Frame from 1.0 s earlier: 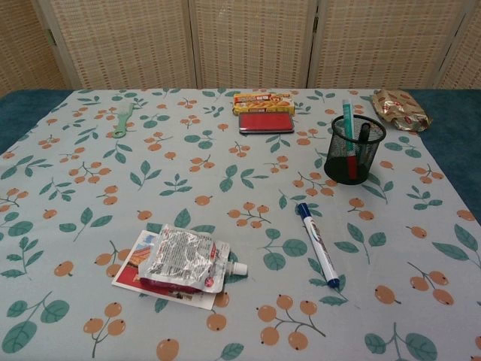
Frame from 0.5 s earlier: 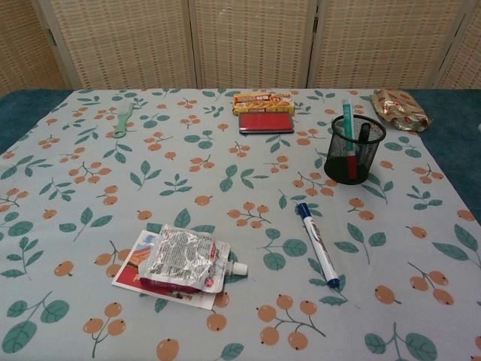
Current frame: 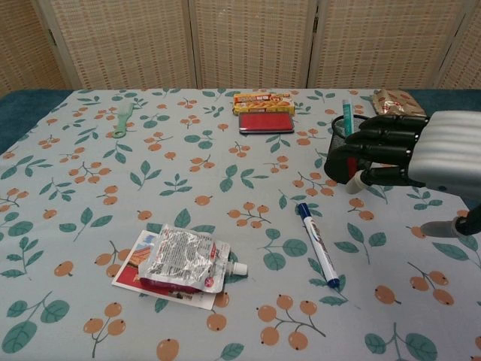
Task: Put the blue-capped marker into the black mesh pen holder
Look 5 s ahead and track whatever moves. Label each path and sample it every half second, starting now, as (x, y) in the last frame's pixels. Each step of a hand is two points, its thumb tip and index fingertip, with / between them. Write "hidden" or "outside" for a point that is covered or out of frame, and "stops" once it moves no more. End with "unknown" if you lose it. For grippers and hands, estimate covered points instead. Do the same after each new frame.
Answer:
blue-capped white marker: (318, 244) (318, 244) (318, 244) (318, 244) (318, 246) (331, 219) (343, 137) (354, 73) (377, 83) (372, 107) (358, 125)
silver and black robot hand: (422, 229)/(349, 190) (360, 248)/(303, 231) (346, 259)/(300, 248) (339, 267)/(297, 259) (333, 267)/(304, 260) (343, 247)/(329, 238) (346, 157)/(349, 137) (351, 69)/(363, 50) (374, 67)/(388, 53) (367, 91)/(382, 80) (419, 78)/(439, 38)

